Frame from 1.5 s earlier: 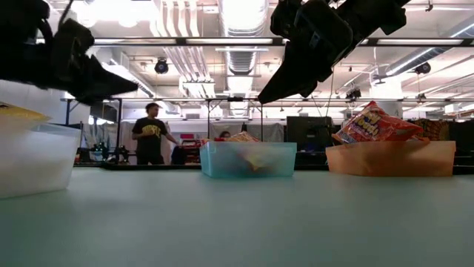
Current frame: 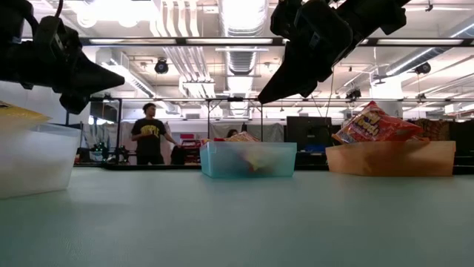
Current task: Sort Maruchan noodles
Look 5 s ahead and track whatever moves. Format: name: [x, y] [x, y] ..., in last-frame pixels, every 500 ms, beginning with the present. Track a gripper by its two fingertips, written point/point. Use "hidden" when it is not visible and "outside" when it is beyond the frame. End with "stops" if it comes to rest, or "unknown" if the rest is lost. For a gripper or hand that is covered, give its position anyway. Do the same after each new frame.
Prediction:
robot's right gripper: [259, 105]/[259, 105] [259, 105]/[259, 105] [284, 98]/[284, 98] [303, 29]/[303, 30] [339, 24]/[339, 24] [355, 32]/[355, 32] [366, 17]/[366, 18] stops

